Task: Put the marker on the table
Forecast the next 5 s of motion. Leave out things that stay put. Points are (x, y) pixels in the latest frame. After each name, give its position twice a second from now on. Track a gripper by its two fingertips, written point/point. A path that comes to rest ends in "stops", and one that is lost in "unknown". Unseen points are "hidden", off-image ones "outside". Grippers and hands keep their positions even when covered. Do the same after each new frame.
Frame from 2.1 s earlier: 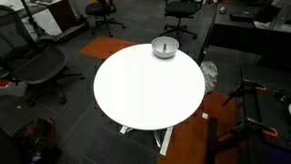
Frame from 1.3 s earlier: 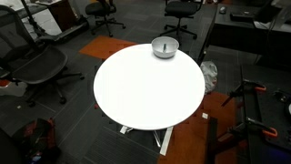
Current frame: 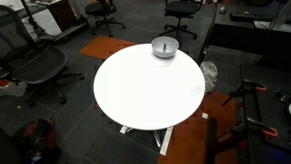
gripper: outside (192, 3)/(171, 2) (189, 12)/(169, 11) (186, 22)/(168, 21) (182, 29)/(165, 28) (179, 35)/(163, 33) (177, 39)/(162, 38) (175, 43)/(161, 42) (174, 47)/(161, 46) (172, 50)/(161, 50) (168, 51)/(164, 51)

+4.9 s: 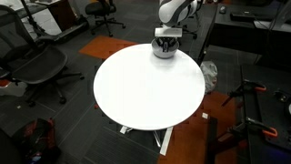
teal marker: (165, 48) (165, 47) (164, 41) (165, 34) (172, 44) (177, 54) (182, 63) (183, 70) (181, 75) (183, 79) (182, 79)
gripper: (168, 51)/(164, 51) (167, 51)/(164, 51) (165, 43)/(162, 43) (166, 35)/(163, 35) (171, 41)/(168, 41) (181, 56)/(177, 56) (184, 63)/(180, 63) (184, 70)/(181, 70) (182, 74)/(179, 75) (184, 73)/(173, 74) (186, 66)/(169, 67)

